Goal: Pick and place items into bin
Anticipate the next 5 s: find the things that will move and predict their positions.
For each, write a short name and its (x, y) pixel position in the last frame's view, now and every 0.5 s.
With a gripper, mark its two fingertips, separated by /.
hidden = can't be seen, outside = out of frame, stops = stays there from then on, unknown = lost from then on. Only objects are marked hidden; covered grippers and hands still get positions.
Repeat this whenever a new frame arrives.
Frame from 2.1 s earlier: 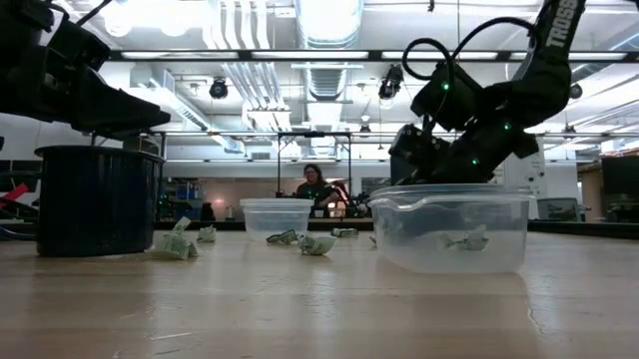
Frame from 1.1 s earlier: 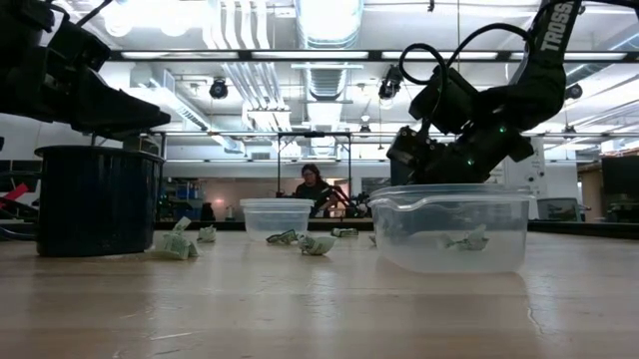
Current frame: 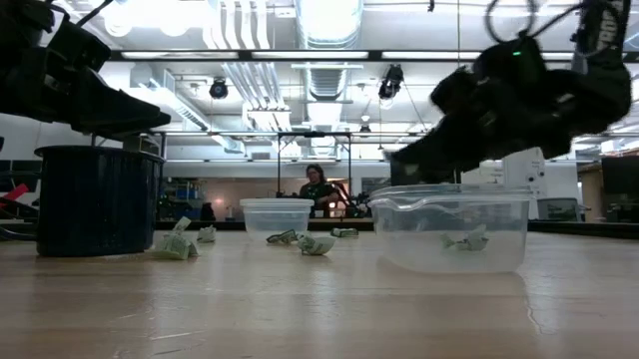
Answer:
crumpled dollar bill: (401, 165) (417, 123) (428, 104) (419, 173) (410, 242) (417, 246) stops
robot's right gripper: (390, 159)/(389, 159) (434, 103)/(433, 103) (420, 88)/(419, 88) (400, 111)/(399, 112) (406, 108)/(390, 116) (415, 103)/(380, 122) (336, 106)/(333, 121) (341, 163)/(354, 172) (334, 162)/(349, 167) (334, 207)/(349, 208) (337, 225)/(352, 225)

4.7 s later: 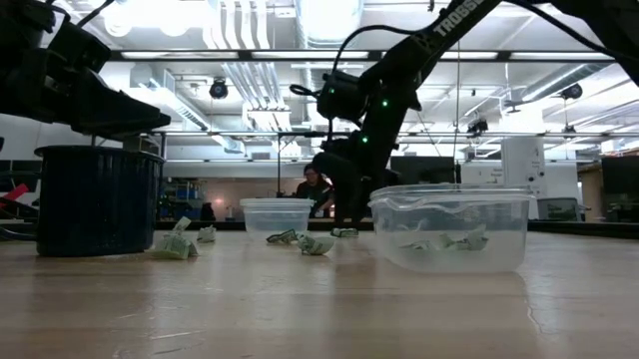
crumpled dollar bill: (344, 232) (344, 232) (341, 232) (330, 220) (318, 208) (348, 167) (378, 126) (402, 92) (402, 90) (406, 95) (457, 212)
robot's right gripper: (337, 219)/(352, 220) (338, 235)/(353, 234) (337, 238)/(345, 237) (339, 234)/(339, 234) (325, 197)/(325, 197) (346, 159)/(346, 159) (375, 133)/(374, 133) (403, 103)/(402, 103) (404, 102)/(403, 103) (411, 98)/(399, 107) (420, 91)/(390, 113)

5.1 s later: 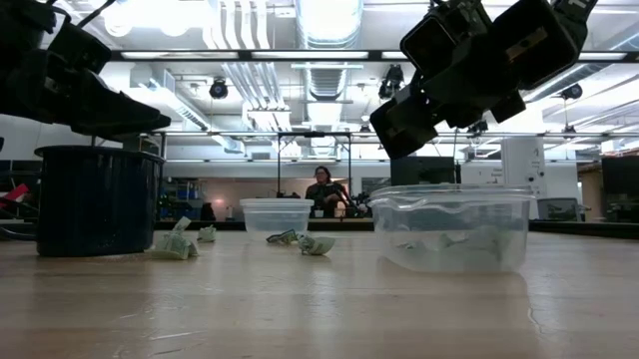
crumpled dollar bill: (316, 244) (316, 244) (316, 244) (316, 244) (316, 244) (316, 244) (322, 243) (332, 243) (337, 243) stops
large clear plastic bin: (451, 227) (451, 227) (451, 227) (451, 227) (451, 227) (451, 227) (458, 228) (464, 228) stops
robot's right gripper: (421, 91)/(389, 113) (421, 87)/(387, 112) (370, 99)/(350, 118) (351, 112)/(338, 129) (347, 123)/(333, 136) (338, 174)/(320, 180) (330, 228)/(308, 230) (329, 235)/(307, 236) (324, 224)/(312, 227) (325, 205)/(324, 206) (334, 221)/(336, 220)

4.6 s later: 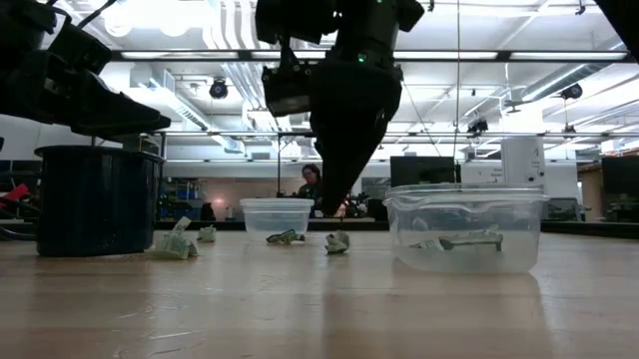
crumpled dollar bill: (337, 242) (337, 242) (337, 242) (338, 243) (339, 244) (339, 244) (339, 244) (336, 242) (333, 241) (343, 220) (356, 194)
robot's right gripper: (329, 209)/(329, 210) (337, 223)/(338, 223) (340, 227)/(341, 227) (345, 238)/(346, 240) (344, 244)/(344, 245) (344, 254)/(345, 255) (348, 275)/(348, 273) (348, 275)/(345, 274) (341, 265)/(341, 265) (345, 245)/(345, 245) (348, 221)/(347, 221)

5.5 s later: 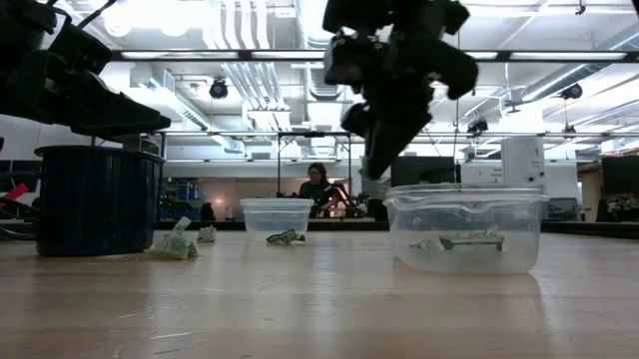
crumpled dollar bill: (369, 168) (414, 202) (458, 237) stops
robot's left gripper: (164, 130)/(156, 126) (164, 130)/(156, 126) (165, 130)/(156, 126) (164, 130)/(156, 126) (165, 129)/(156, 125) (168, 118)/(160, 113) (168, 116)/(161, 111) (169, 115)/(161, 110) (169, 116)/(161, 111) (169, 118)/(161, 110) (168, 135)/(162, 127)
robot's right gripper: (369, 176)/(369, 176) (414, 143)/(413, 143) (431, 133)/(411, 143) (428, 127)/(400, 141) (398, 110)/(379, 126) (418, 131)/(396, 144) (456, 71)/(430, 82) (471, 53)/(451, 62) (522, 22)/(498, 31) outside/(529, 7) outside

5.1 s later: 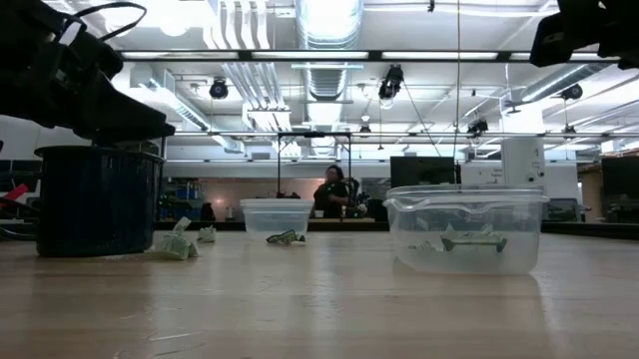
crumpled dollar bill: (179, 230) (179, 230) (179, 230) (179, 230) (179, 230) (179, 230) (179, 230) (179, 230) (180, 233) (181, 217) (199, 183)
robot's left gripper: (169, 137)/(162, 130) (187, 126)/(181, 117) (205, 135)/(201, 126) (218, 144)/(214, 138) (220, 142)/(225, 138) (201, 172)/(213, 169) (182, 186)/(196, 187) (177, 206)/(191, 209) (170, 224)/(183, 229) (178, 226)/(178, 226) (205, 175)/(205, 175)
robot's right gripper: outside (550, 17)/(530, 28) (516, 50)/(504, 59) (492, 92)/(490, 97) stops

